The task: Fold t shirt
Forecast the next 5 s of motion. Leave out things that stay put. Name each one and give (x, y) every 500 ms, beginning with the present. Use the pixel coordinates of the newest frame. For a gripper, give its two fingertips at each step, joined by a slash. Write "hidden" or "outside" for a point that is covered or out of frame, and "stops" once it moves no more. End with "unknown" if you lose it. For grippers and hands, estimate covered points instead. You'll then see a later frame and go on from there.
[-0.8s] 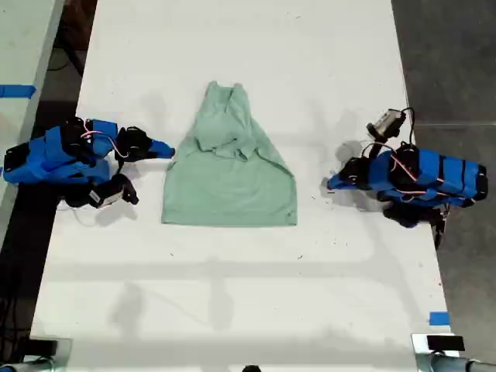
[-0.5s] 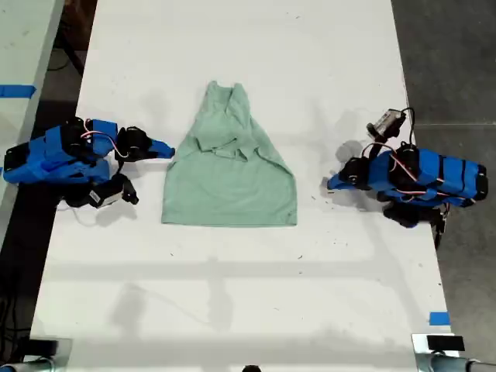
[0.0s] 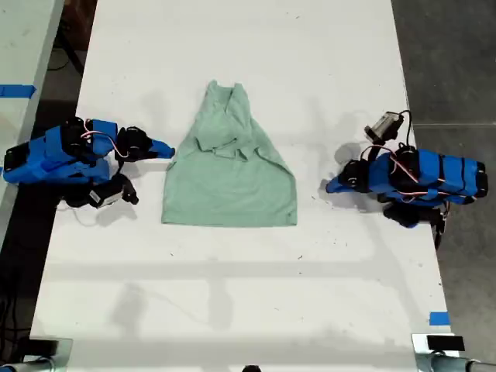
robot's right gripper: (328, 188)/(328, 188) (315, 185)/(326, 190) (294, 189)/(306, 192) (299, 176)/(299, 177) (250, 177)/(251, 177) (250, 181)/(269, 182) (302, 164)/(302, 164) (315, 185)/(315, 186) (316, 186)/(316, 186) (319, 186)/(320, 186) (319, 185)/(320, 186)

